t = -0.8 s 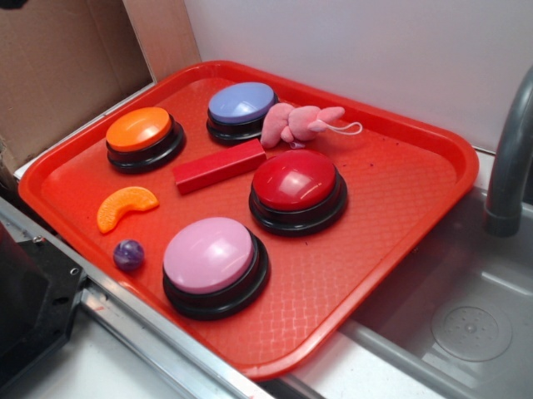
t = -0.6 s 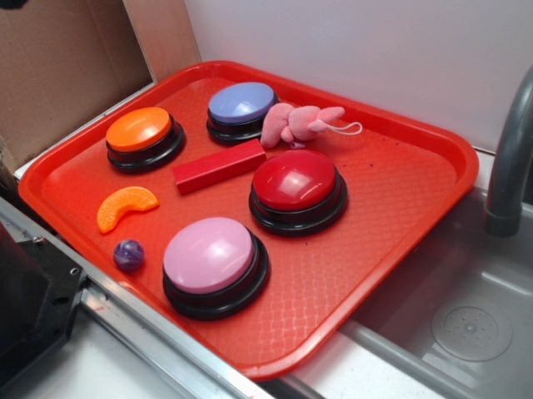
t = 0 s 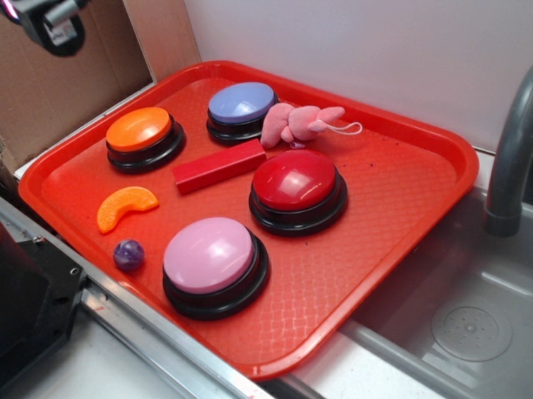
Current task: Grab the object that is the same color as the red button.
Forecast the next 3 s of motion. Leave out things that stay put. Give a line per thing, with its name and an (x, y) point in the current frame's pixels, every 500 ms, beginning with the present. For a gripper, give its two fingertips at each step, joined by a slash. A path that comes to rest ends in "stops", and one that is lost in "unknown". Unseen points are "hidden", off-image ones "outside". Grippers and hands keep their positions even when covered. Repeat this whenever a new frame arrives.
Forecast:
red rectangular block: (219, 166) (219, 166) (219, 166) (219, 166) (213, 172) (206, 180) (198, 187)
robot's right gripper: (37, 23)/(72, 44) (124, 87)/(158, 115) (180, 125)/(206, 156) (203, 145)/(222, 178) (211, 154)/(227, 182) (217, 164)/(230, 187) (202, 168)/(216, 193)

